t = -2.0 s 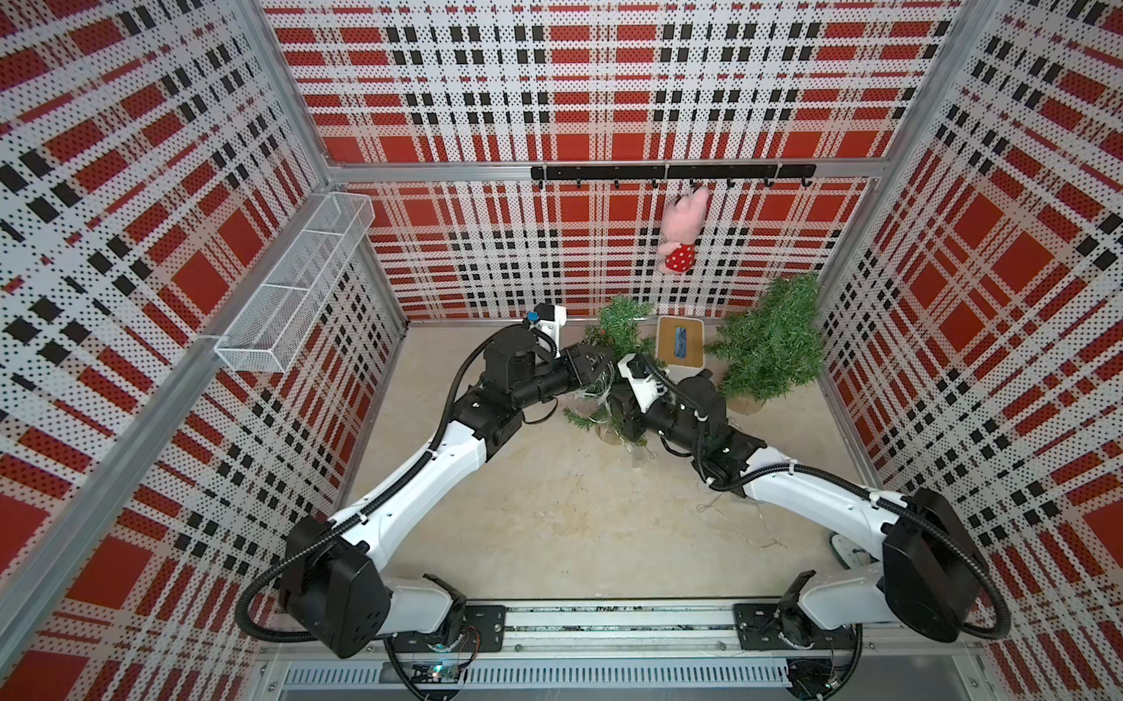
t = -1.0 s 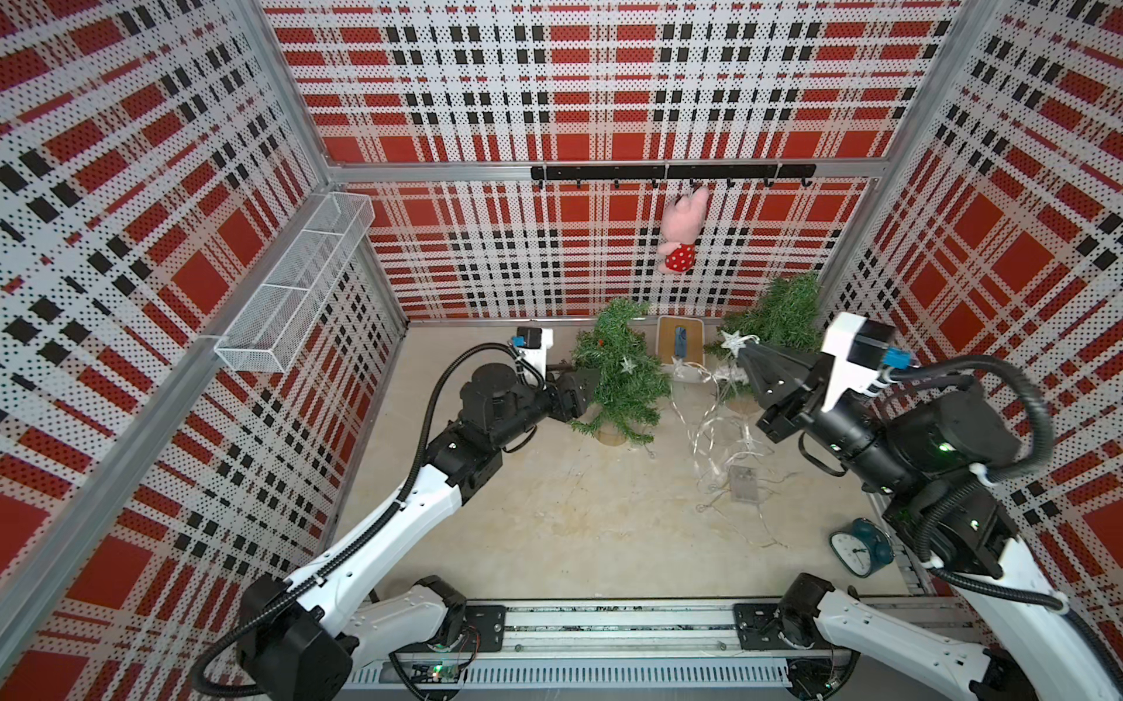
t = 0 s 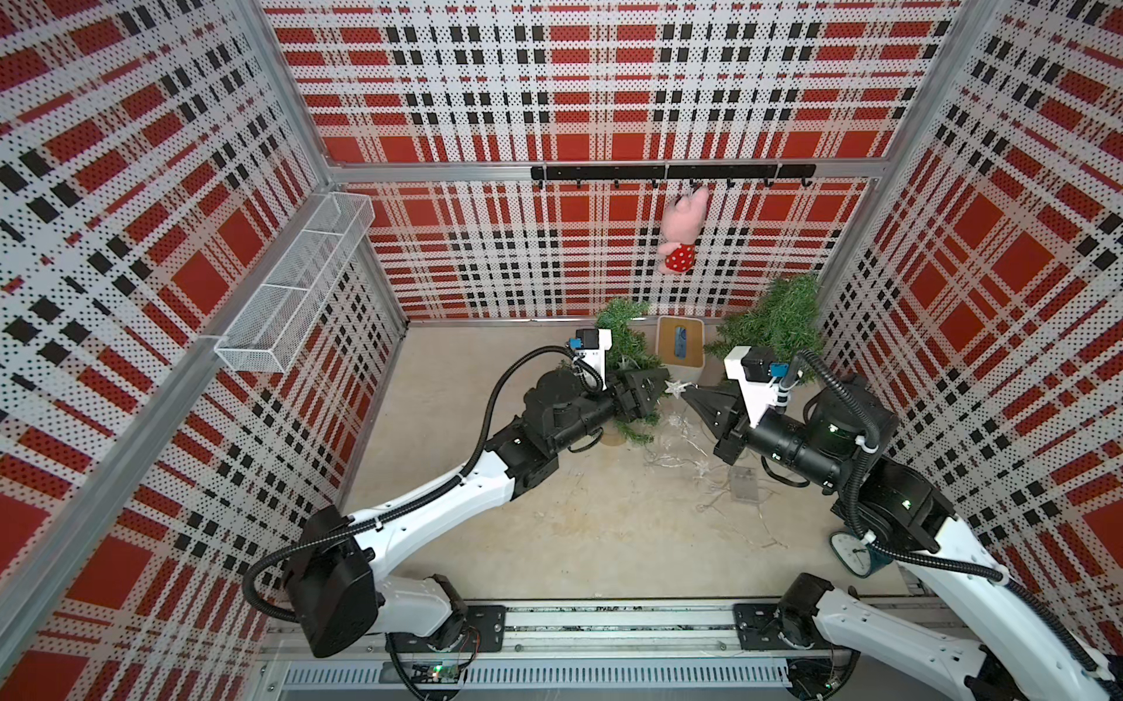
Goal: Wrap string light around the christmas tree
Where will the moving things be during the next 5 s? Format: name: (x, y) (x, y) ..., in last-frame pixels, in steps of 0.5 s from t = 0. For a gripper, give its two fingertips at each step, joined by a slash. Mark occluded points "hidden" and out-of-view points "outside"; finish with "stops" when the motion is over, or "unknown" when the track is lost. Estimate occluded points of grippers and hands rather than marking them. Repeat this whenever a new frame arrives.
small potted Christmas tree: (618, 375) (618, 375) (618, 375) (615, 374) (616, 373) (607, 386) (577, 391) (583, 368) (574, 372) stops
white star string light: (670, 421) (667, 429) (660, 438) (666, 409) (662, 405) (654, 408) (676, 386) (683, 377) (646, 346) (609, 317) (579, 340)
robot's left gripper: (640, 371)/(665, 372) (645, 385)/(662, 380) (614, 355)/(615, 355) (567, 356)/(568, 356) (626, 365)/(628, 365) (582, 313)/(582, 314) (579, 321)/(580, 322) (567, 334)/(569, 334) (562, 365)/(580, 365) (480, 327)/(504, 322) (524, 288)/(554, 292)
robot's right gripper: (682, 392)/(683, 390) (682, 401)/(683, 399) (682, 413)/(683, 411) (775, 404)/(776, 405) (705, 391)/(705, 391) (732, 396)/(733, 396) (780, 320)/(781, 320) (778, 282)/(779, 281) (744, 208)/(745, 209) (631, 196)/(632, 196) (575, 221)/(575, 221)

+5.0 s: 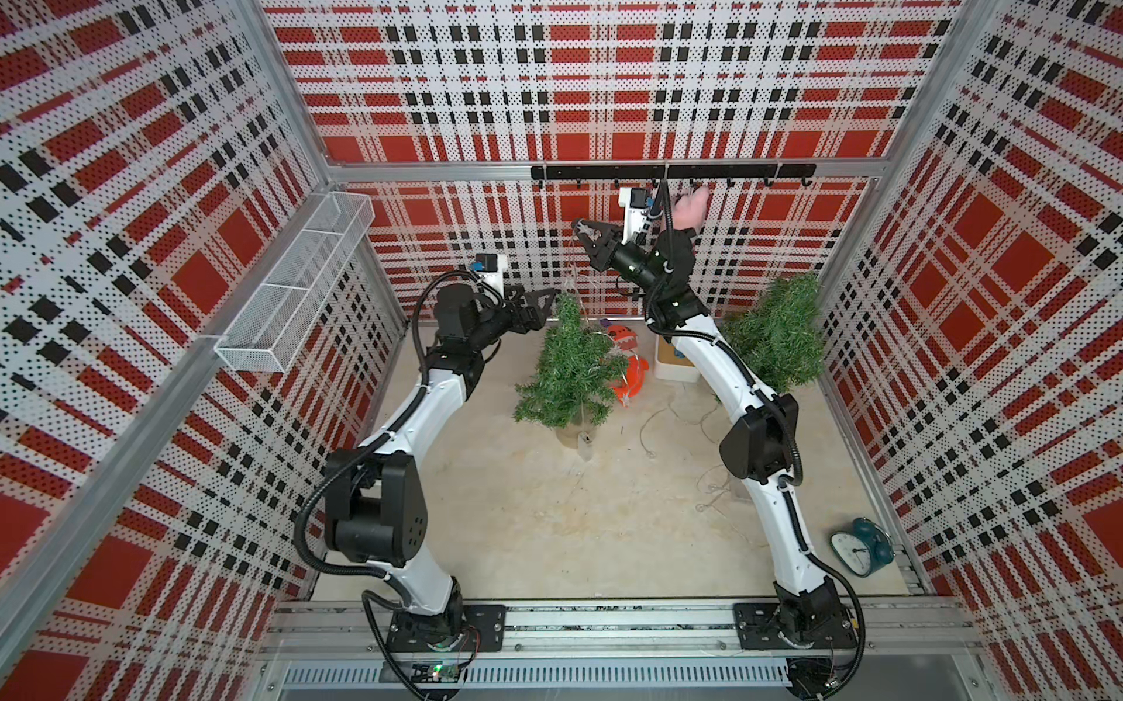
white star string light: (579, 340) (577, 343) (576, 355) (576, 373) stops
robot's left gripper: (524, 288)/(554, 292) (546, 248)/(573, 257) (525, 247)/(531, 248) (510, 258)/(513, 258) (484, 257)/(498, 257) (469, 354)/(501, 348) (511, 360)/(540, 368) (526, 339)/(527, 340) (472, 257)/(474, 257) (487, 343)/(508, 340) (484, 332)/(504, 329)
robot's right gripper: (575, 221)/(575, 221) (560, 222)/(560, 222) (550, 248)/(555, 244) (593, 258)/(602, 250) (614, 323)/(631, 312) (586, 355)/(613, 335) (588, 355)/(616, 334) (585, 359)/(611, 339) (575, 363)/(600, 347) (594, 354)/(626, 342) (548, 326)/(588, 316)

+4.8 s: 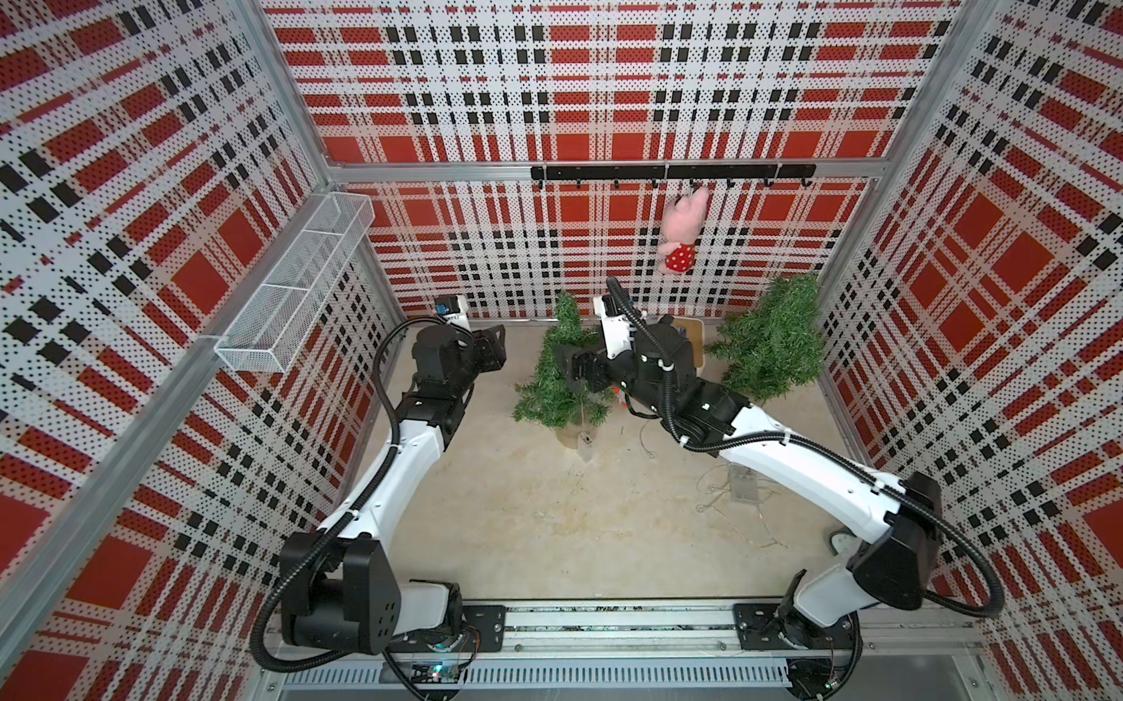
small potted Christmas tree: (568, 375) (568, 379) (589, 378) (626, 372) (625, 379) (635, 385) (608, 403) (576, 377) stops
white star string light: (576, 377) (578, 384) (594, 388) (619, 391) (610, 397) (577, 384) (542, 343) (547, 364) (553, 374) stops
robot's left gripper: (483, 333)/(505, 329) (473, 332)/(493, 328) (472, 339)/(495, 335) (546, 406)/(577, 415) (577, 392)/(605, 404) (557, 381)/(558, 381) (503, 272)/(503, 272) (521, 332)/(524, 331) (554, 363)/(557, 360) stops
robot's right gripper: (556, 346)/(599, 329) (563, 320)/(571, 317) (576, 330)/(581, 325) (617, 322)/(620, 317) (616, 321)/(619, 314) (632, 326)/(635, 320) (602, 347)/(605, 342) (575, 322)/(580, 318) (577, 342)/(606, 319) (590, 403)/(609, 393) (524, 441)/(553, 429)

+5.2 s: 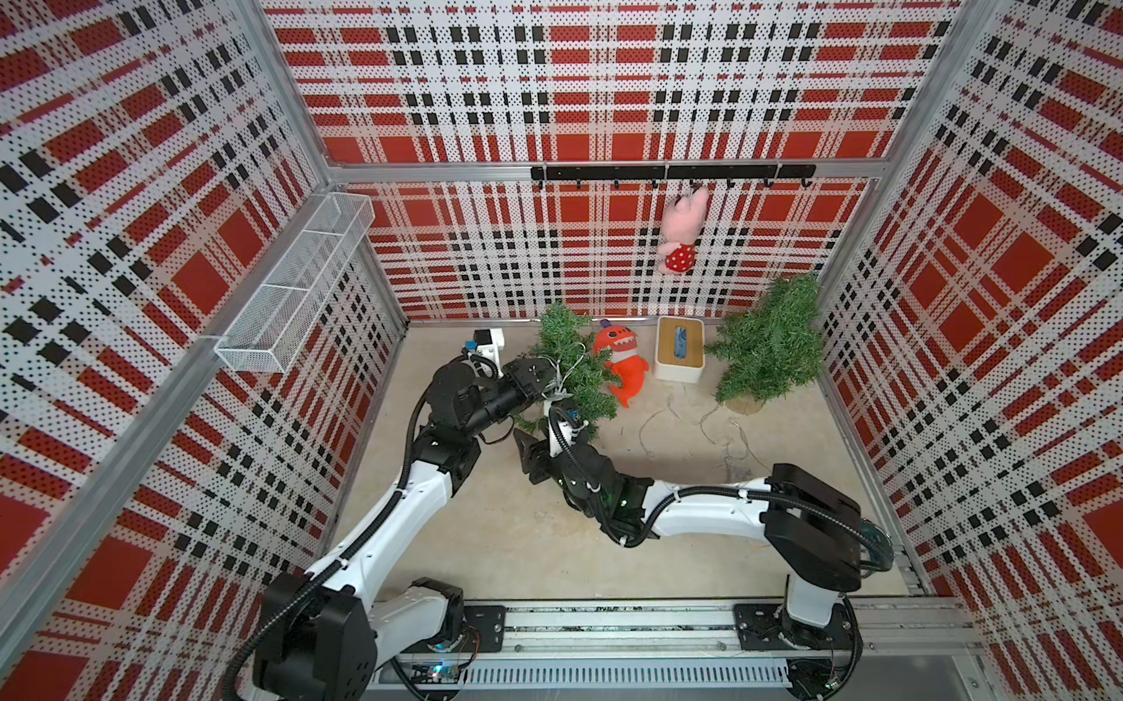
small potted Christmas tree: (568, 382) (568, 382) (572, 400) (577, 401) (579, 401) (572, 399) (565, 377) (560, 373) (547, 368) (526, 362) (474, 347)
white star string light: (560, 375) (558, 375) (563, 391) (570, 394) (576, 399) (573, 398) (563, 368) (553, 368) (544, 361) (521, 364) (469, 349)
robot's left gripper: (556, 364)/(559, 361) (541, 366)/(548, 358) (509, 365)/(524, 354) (490, 353)/(526, 348) (557, 324)/(603, 342) (568, 327)/(573, 329) (559, 307)/(563, 312) (558, 307)/(561, 312) (539, 298)/(541, 303) (513, 290)/(516, 294) (462, 272)/(467, 275)
robot's right gripper: (514, 432)/(539, 424) (541, 437)/(542, 436) (610, 364)/(612, 363) (610, 366)/(611, 365) (612, 344)/(613, 343) (599, 318)/(600, 318) (576, 272)/(577, 272) (555, 315)/(562, 312) (579, 332)/(600, 321) (606, 331)/(628, 319) (615, 341)/(638, 331)

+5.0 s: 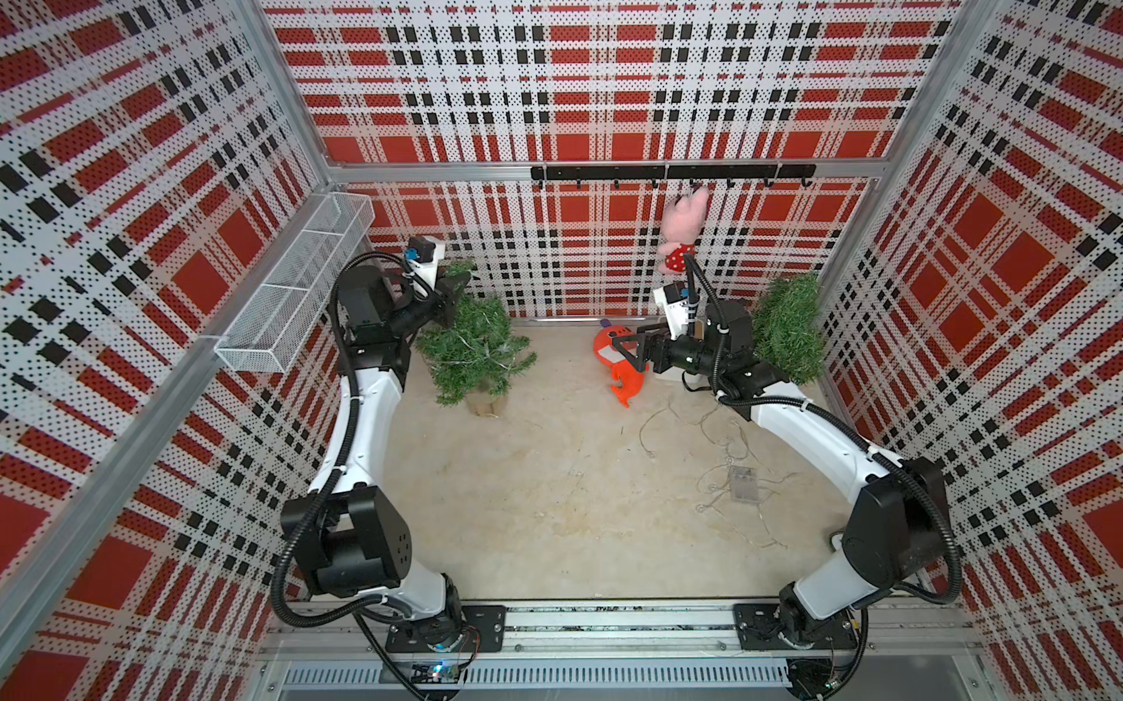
bushy potted Christmas tree: (770, 345) (770, 345) (770, 345) (770, 345) (770, 345) (766, 345) (760, 341) (754, 337) (695, 322) (604, 359) (588, 363)
robot's left gripper: (462, 272)/(468, 275) (434, 277)/(455, 285) (410, 275)/(454, 279) (403, 258)/(457, 251) (579, 295)/(634, 306) (615, 339)/(661, 351) (604, 347)/(647, 351) (573, 337)/(611, 331) (561, 329)/(603, 326) (525, 323)/(565, 318) (528, 334)/(571, 334)
robot's right gripper: (615, 341)/(638, 331) (616, 341)/(638, 332) (615, 341)/(637, 332) (627, 340)/(648, 339) (765, 315)/(815, 331) (772, 304)/(816, 320) (777, 311)/(786, 314) (775, 289)/(776, 289) (719, 249)/(720, 249) (609, 311)/(610, 311) (590, 315)/(591, 315)

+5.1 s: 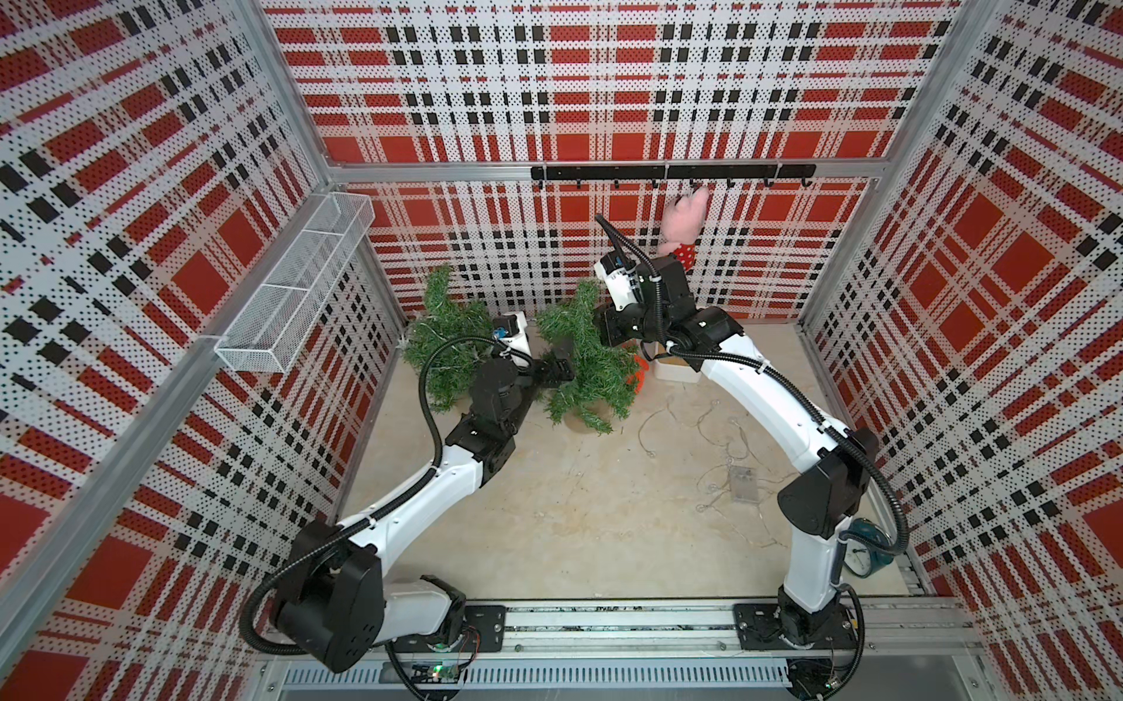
robot's left gripper: (526, 335)/(570, 335) (512, 346)/(559, 346) (503, 347)/(552, 348) (504, 355)/(552, 356) (542, 362)/(594, 368) (623, 417)/(671, 435) (593, 415)/(637, 423) (603, 416)/(646, 425) (629, 428)/(670, 443) (633, 421)/(674, 435) (624, 423)/(663, 434)
robot's right gripper: (588, 316)/(589, 316) (575, 321)/(585, 316) (572, 325)/(591, 317) (591, 339)/(614, 328) (680, 373)/(705, 370) (712, 435)/(733, 438) (642, 451)/(660, 450) (678, 422)/(702, 423) (714, 469)/(752, 477) (724, 472)/(761, 481) (720, 483)/(743, 488)

